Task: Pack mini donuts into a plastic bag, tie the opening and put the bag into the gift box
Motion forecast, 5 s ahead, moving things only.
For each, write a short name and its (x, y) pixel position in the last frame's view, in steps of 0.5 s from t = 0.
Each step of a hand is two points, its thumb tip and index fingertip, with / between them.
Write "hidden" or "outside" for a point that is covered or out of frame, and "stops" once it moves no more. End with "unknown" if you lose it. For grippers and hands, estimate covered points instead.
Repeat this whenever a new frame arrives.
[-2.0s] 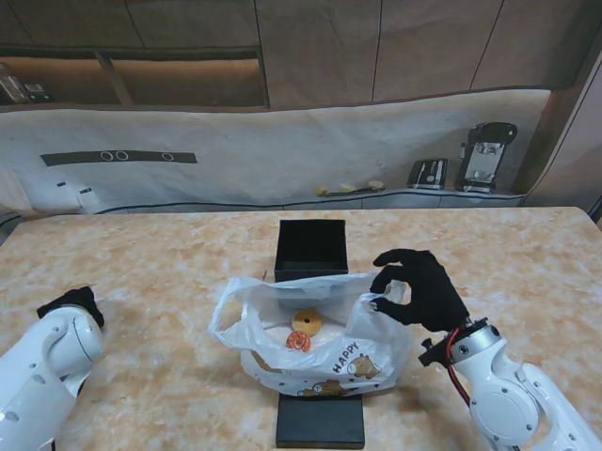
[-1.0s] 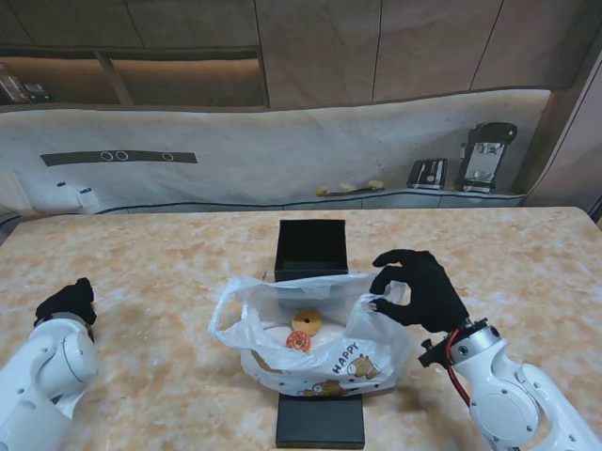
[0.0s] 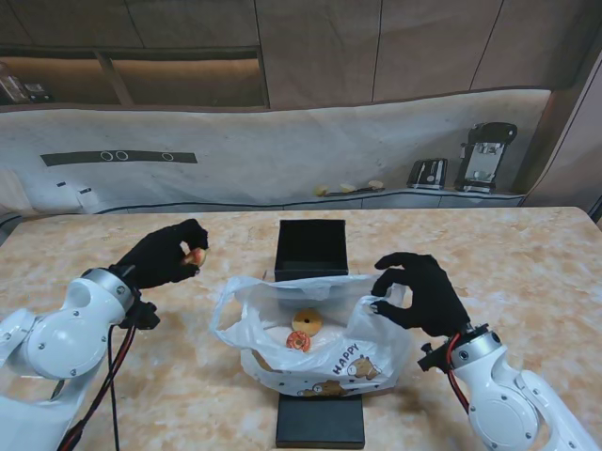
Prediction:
mini donut with red-striped icing: (194, 257) (258, 273) (289, 296) (295, 311) (300, 317) (310, 341) stops
left hand: (197, 270)/(204, 247) (257, 285)/(270, 263) (288, 308)/(303, 287) (292, 323)/(310, 300) (294, 324)/(311, 297) (278, 309)/(288, 279) (211, 285)/(212, 272) (198, 300)/(199, 289) (216, 304)/(219, 294) (232, 313)/(236, 302) (237, 317)/(240, 307)
right hand: (372, 306)/(375, 293) (371, 307)/(374, 294) (372, 307)/(375, 294) (374, 305)/(377, 292) (379, 303)/(383, 290) (381, 299)/(386, 286) (381, 298)/(386, 285) (381, 298)/(385, 285) (379, 300)/(384, 287) (377, 301)/(381, 288) (372, 303)/(376, 289)

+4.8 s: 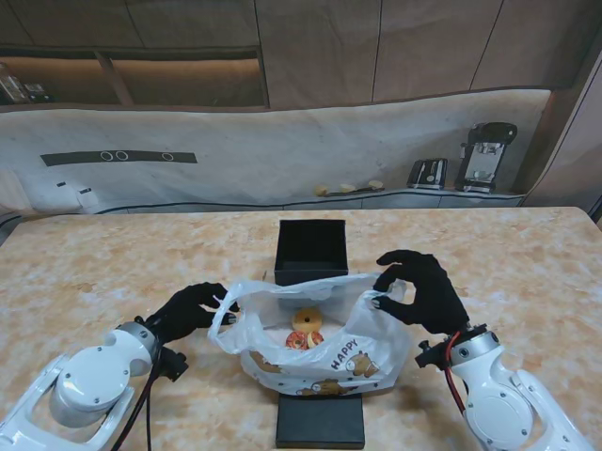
white plastic bag with bear print: (314, 335) (315, 336) (316, 337) (316, 338) (320, 340) (325, 341) (328, 340) (329, 339) (328, 342) (327, 344) (324, 348)
left hand: (233, 319)/(237, 309) (244, 315)/(246, 303) (245, 326)/(248, 316) (245, 341)/(249, 330) (255, 349)/(257, 330) (271, 350)/(277, 334) (281, 345)/(294, 332) (287, 335)/(307, 303) (298, 335)/(310, 302) (310, 335)/(314, 300) (320, 339)/(316, 301)
right hand: (373, 303)/(377, 288) (370, 303)/(373, 290) (364, 304)/(368, 291) (361, 304)/(364, 291) (359, 304)/(363, 291) (357, 304)/(361, 292) (357, 304)/(360, 291) (354, 304)/(357, 291) (345, 306)/(348, 293) (335, 308)/(339, 294) (323, 314)/(328, 299)

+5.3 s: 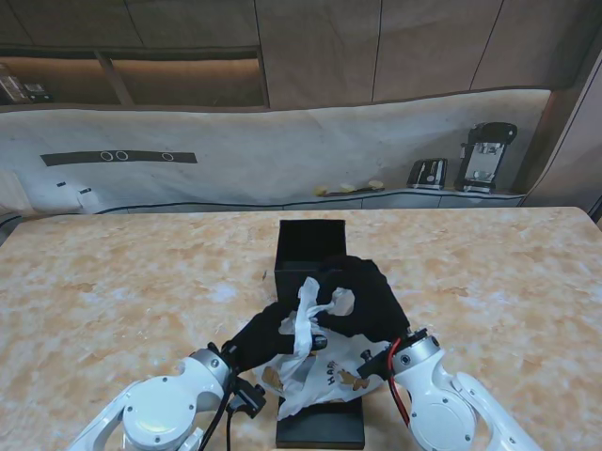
left hand: (325, 342)/(318, 303) (325, 337)/(314, 303) (316, 334)/(310, 304) (306, 330)/(306, 303) (305, 327)/(307, 302) (301, 327)/(301, 302) (299, 328)/(298, 303) (307, 335)/(301, 307) (310, 341)/(305, 312) (311, 345)/(304, 316) (309, 347)/(303, 319)
right hand: (316, 318)/(322, 302) (311, 322)/(317, 305) (309, 328)/(318, 311) (311, 333)/(323, 315) (316, 325)/(329, 308) (325, 334)/(333, 321) (329, 339)/(333, 328) (315, 327)/(317, 315) (309, 329)/(313, 305) (309, 332)/(311, 302) (307, 334)/(311, 305)

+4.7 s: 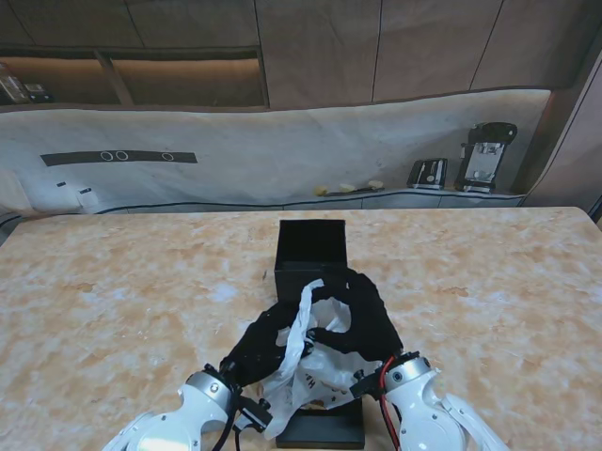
left hand: (311, 347)/(304, 318) (308, 347)/(302, 320) (304, 347)/(299, 322) (295, 339)/(295, 319) (285, 330)/(286, 314) (277, 321)/(276, 308) (271, 319)/(268, 307) (270, 324)/(262, 312) (265, 327)/(259, 314) (262, 329)/(259, 316) (269, 334)/(265, 320)
right hand: (309, 334)/(309, 302) (306, 334)/(312, 307) (305, 333)/(314, 313) (308, 334)/(318, 319) (321, 337)/(328, 321) (340, 340)/(343, 323) (354, 338)/(355, 321) (364, 329)/(367, 314) (371, 323)/(370, 310) (372, 324)/(364, 310) (349, 346)/(338, 314)

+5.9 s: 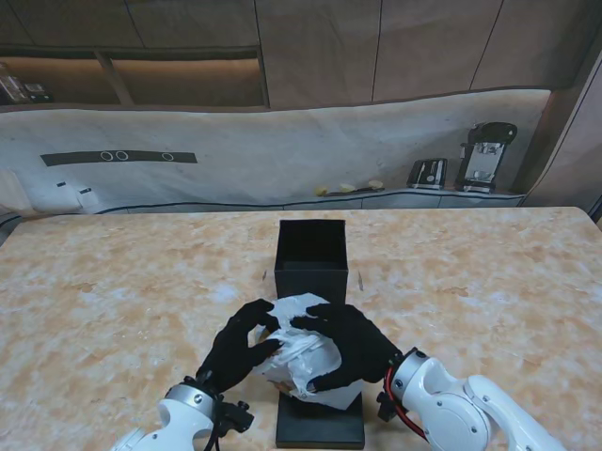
white plastic bag with bear print: (309, 351) (309, 349) (309, 346) (313, 340) (318, 333) (322, 321) (326, 290) (325, 253) (321, 239) (315, 232) (311, 235)
left hand: (280, 344)/(277, 328) (280, 346)/(275, 329) (280, 348)/(274, 331) (278, 349)/(273, 331) (281, 352)/(273, 327) (272, 357)/(270, 324) (257, 355)/(259, 322) (247, 359)/(249, 326) (243, 356)/(242, 323) (239, 349)/(237, 319) (237, 346)/(235, 317)
right hand: (309, 386)/(293, 322) (317, 370)/(302, 322) (324, 353)/(311, 322) (333, 340)/(321, 316) (342, 329)/(329, 305) (348, 316)/(333, 293) (354, 284)/(339, 261) (355, 245)/(340, 223) (346, 228)/(332, 207) (335, 217)/(323, 199) (327, 219)/(315, 202)

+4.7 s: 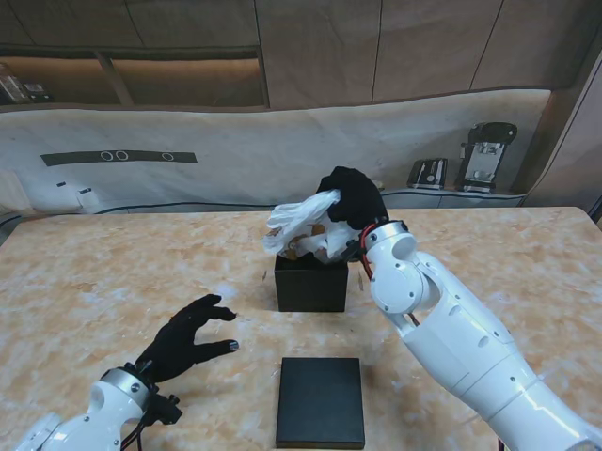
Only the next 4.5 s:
white plastic bag with bear print: (313, 229) (311, 239) (309, 251) (309, 260) stops
left hand: (237, 346)/(234, 317) (236, 345)/(234, 317) (234, 343)/(231, 317) (231, 342)/(228, 317) (229, 341)/(226, 316) (228, 339)/(225, 314) (227, 338)/(223, 312) (227, 338)/(225, 313) stops
right hand: (330, 213)/(319, 195) (326, 226)/(312, 207) (321, 242)/(302, 225) (318, 256)/(297, 241) (320, 260)/(299, 244) (319, 261)/(297, 242) (317, 262)/(296, 241) (315, 259)/(292, 231) (313, 248)/(298, 226) (315, 246)/(308, 239)

